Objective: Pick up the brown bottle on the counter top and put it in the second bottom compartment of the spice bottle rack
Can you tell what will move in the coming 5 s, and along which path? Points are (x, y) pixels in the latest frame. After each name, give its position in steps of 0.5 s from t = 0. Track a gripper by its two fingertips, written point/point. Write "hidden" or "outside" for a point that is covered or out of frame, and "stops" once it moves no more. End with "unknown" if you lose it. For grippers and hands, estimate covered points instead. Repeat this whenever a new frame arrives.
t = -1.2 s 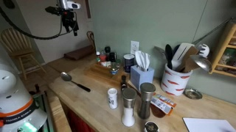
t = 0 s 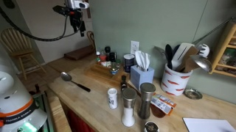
small brown bottle with white label: (124, 85) (124, 85) (124, 85) (124, 85) (124, 85) (124, 85) (124, 85) (124, 85) (123, 84) (118, 77) (110, 68)
gripper: (83, 37)/(76, 33) (95, 49)/(89, 44) (100, 66)/(97, 58) (100, 65)/(96, 57) (107, 68)/(104, 61) (119, 78)/(116, 69) (123, 83)/(121, 74) (125, 83)/(124, 80) (125, 82)/(124, 79) (119, 73)/(119, 70) (110, 60)/(109, 58)

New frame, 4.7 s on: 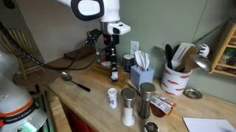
small brown bottle with white label: (114, 72) (106, 64) (100, 58) (99, 57) (99, 59) (102, 62) (105, 64) (107, 66) stops
gripper: (114, 67)/(114, 64) (106, 56)/(104, 54) (99, 52)/(97, 51) (99, 51)/(97, 50) (99, 54)/(96, 53) (102, 56)/(100, 56) (106, 58)/(104, 57) (108, 61)/(105, 60) (110, 62)/(107, 61) (111, 62)/(108, 61) (113, 62)/(107, 60)

